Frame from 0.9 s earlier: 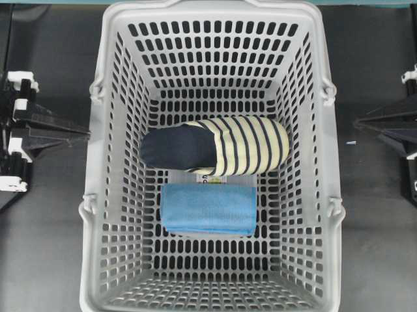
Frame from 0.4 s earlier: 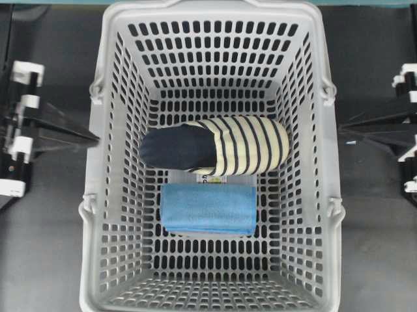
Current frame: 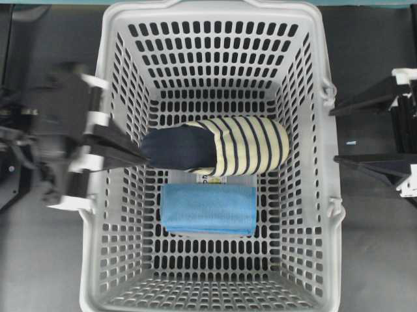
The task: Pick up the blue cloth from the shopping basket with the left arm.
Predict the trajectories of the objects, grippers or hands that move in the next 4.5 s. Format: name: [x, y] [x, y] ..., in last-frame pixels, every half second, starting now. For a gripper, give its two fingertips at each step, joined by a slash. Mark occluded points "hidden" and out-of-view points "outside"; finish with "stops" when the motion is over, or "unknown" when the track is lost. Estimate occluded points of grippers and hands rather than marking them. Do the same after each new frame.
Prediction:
blue cloth: [208, 209] [208, 209] [208, 209] [208, 210] [207, 209] [204, 205] [202, 191] [199, 177] stops
robot's left gripper: [166, 157]/[165, 163] [218, 168]/[210, 221] [236, 197]/[234, 243] [232, 202]/[230, 243] [230, 215]/[230, 226] [233, 194]/[232, 207] [221, 170]/[220, 184] [222, 166]/[221, 180] stops

